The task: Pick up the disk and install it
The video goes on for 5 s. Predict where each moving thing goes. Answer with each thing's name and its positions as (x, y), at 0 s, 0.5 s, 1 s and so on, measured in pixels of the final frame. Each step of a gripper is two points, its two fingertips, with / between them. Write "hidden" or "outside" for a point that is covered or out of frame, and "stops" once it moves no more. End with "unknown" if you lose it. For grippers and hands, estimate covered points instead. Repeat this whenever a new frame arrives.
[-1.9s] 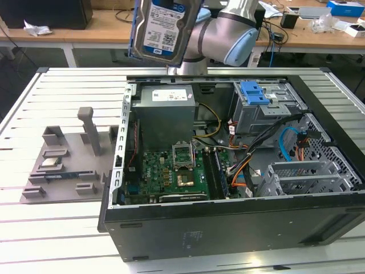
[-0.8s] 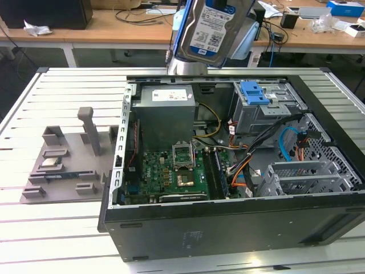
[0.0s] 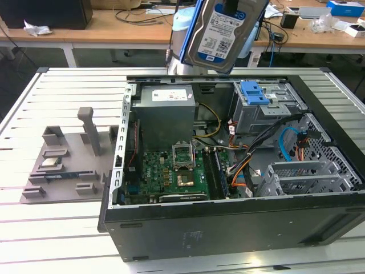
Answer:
hard disk in blue caddy: (223, 33) (227, 37) (230, 41) (236, 47) (241, 55) (247, 62) (257, 69) (271, 75) (284, 82) (297, 89) (309, 95)
gripper: (225, 8)/(228, 13) (227, 12)/(231, 18) (231, 16)/(235, 22) (235, 22)/(239, 29) (240, 30)/(245, 38) (246, 38)/(251, 47) (253, 50)/(259, 60) (258, 59)/(266, 71) (277, 69)/(286, 82) (300, 71)/(311, 84) (327, 73)/(339, 86)

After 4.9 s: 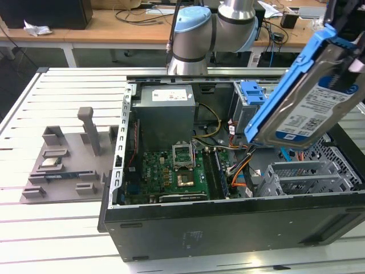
hard disk in blue caddy: (308, 94) (315, 98) (322, 101) (329, 105) (336, 108) (343, 112) (350, 115) (347, 117) (343, 120) (340, 123) (336, 126)
gripper: (321, 73)/(333, 86) (343, 74)/(356, 87) (361, 76)/outside outside outside outside outside outside outside outside (357, 99)/outside

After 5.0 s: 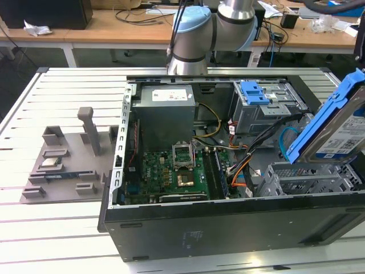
hard disk in blue caddy: (336, 126) (333, 128) (329, 130) (325, 132) (321, 134) (326, 131) (334, 126) (342, 120) (348, 123) (353, 125) (353, 127)
gripper: (357, 99)/outside (345, 110)/(356, 123) (338, 115)/(349, 128) (333, 121)/(343, 134) (337, 115)/(348, 128) (346, 110)/(358, 123) (362, 96)/outside outside outside outside outside

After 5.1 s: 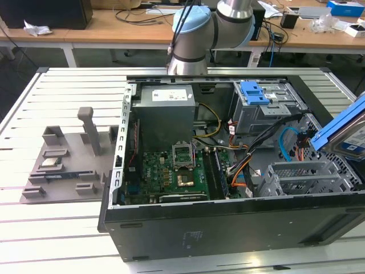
hard disk in blue caddy: (353, 127) (349, 126) (345, 125) (342, 124) (338, 125) (336, 130) (328, 132) (324, 132) (321, 133) (321, 136) (320, 139)
gripper: outside outside outside (355, 102)/outside (348, 103)/(359, 116) (350, 109)/(362, 123) (340, 113)/(351, 127) (334, 114)/(344, 128) (332, 114)/(342, 128) (332, 117)/(342, 130) (330, 119)/(340, 133)

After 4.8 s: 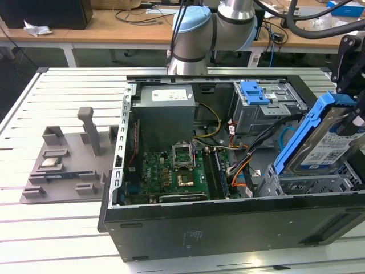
hard disk in blue caddy: (321, 138) (318, 141) (315, 146) (311, 152) (307, 160) (303, 167) (299, 175) (297, 179) stops
gripper: (330, 119)/(341, 132) (327, 122)/(337, 136) (322, 129)/(331, 143) (318, 136)/(326, 149) (315, 140)/(323, 154) (314, 140)/(323, 155) (313, 139)/(324, 156) (318, 148)/(318, 148) (318, 147)/(319, 147) (322, 139)/(322, 139) (320, 133)/(320, 134)

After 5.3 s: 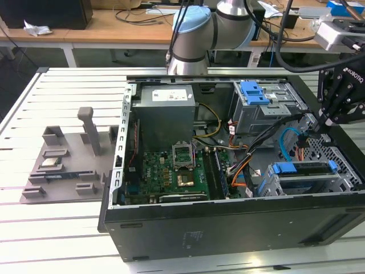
multicolored power cable with black connector: (305, 144) (305, 144) (305, 144) (305, 144) (306, 146) (307, 148) (308, 151) (309, 153) (308, 155) stops
gripper: (318, 131)/(319, 131) (319, 130)/(319, 131) (316, 127)/(322, 135) (312, 125)/(318, 132) (311, 130)/(317, 137) (311, 131)/(317, 138) (313, 133)/(315, 136) (321, 150)/(323, 153) (320, 157)/(322, 160) (317, 158)/(319, 161) (317, 159)/(319, 162)

